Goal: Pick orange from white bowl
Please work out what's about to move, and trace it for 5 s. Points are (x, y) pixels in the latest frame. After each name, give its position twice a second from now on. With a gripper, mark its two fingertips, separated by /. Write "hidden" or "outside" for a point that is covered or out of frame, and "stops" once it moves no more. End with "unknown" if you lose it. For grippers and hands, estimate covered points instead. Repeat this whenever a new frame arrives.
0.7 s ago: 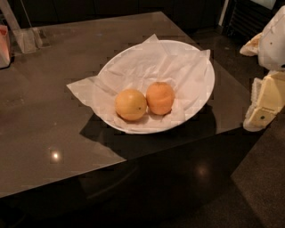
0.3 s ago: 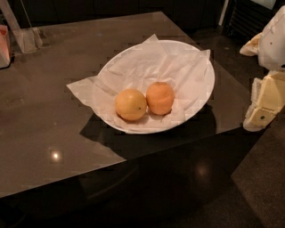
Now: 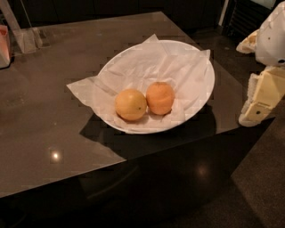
robot gripper: (244, 122)/(238, 49) (219, 105)/(212, 41) (212, 98)/(204, 37) (201, 101)/(193, 41) (191, 103)/(182, 45) (181, 104)/(173, 52) (172, 102)/(167, 63) (165, 105)/(160, 67) (157, 109)/(152, 72) (152, 112)/(148, 77) (154, 115)/(150, 82)

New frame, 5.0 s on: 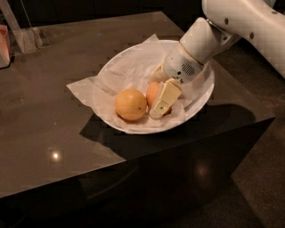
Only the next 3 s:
darker orange: (160, 98) (159, 100) (159, 101) (161, 100) (164, 87) (172, 74) (189, 70)
robot gripper: (154, 115)/(150, 82) (152, 114)/(153, 84) (151, 114)/(154, 85) (154, 113)/(156, 84) (158, 102)/(156, 72) (165, 91)/(160, 59) (179, 90)/(174, 52)

